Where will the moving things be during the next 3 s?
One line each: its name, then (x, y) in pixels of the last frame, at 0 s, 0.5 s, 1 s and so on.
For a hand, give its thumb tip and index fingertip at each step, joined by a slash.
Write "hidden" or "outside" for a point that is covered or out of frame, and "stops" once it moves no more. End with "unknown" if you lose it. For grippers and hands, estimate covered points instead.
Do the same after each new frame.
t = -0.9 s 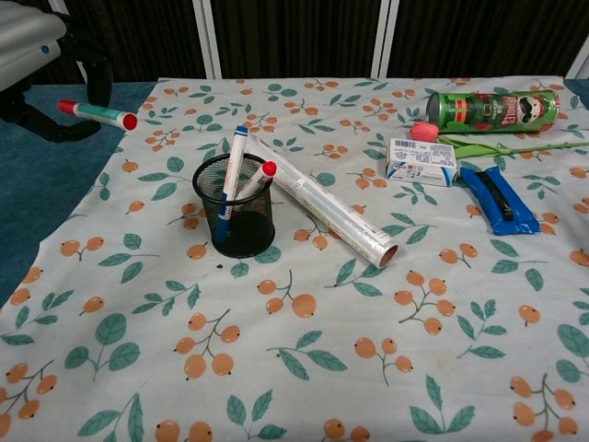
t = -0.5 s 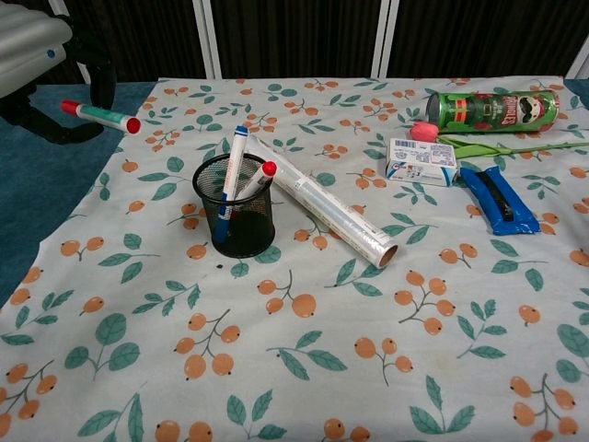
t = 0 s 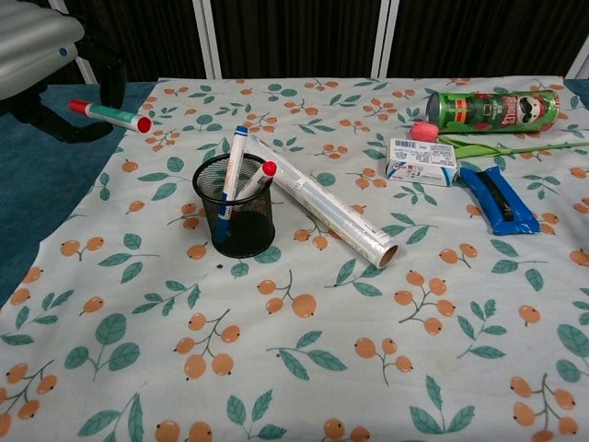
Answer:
green and white marker with red cap: (110, 115) (117, 124) (174, 116) (235, 110) (252, 152) (243, 196) (243, 196)
white marker with blue cap: (231, 184) (231, 184) (231, 184) (231, 184) (225, 184) (219, 183) (219, 183)
white marker with red cap: (248, 192) (248, 192) (248, 192) (248, 192) (242, 196) (235, 201) (235, 201)
robot hand: (109, 127)/(112, 105) (116, 135)/(119, 114) (173, 129)/(172, 109) (235, 124)/(229, 107) (254, 145)/(258, 114) (233, 152)/(249, 101) (211, 131)/(228, 71)

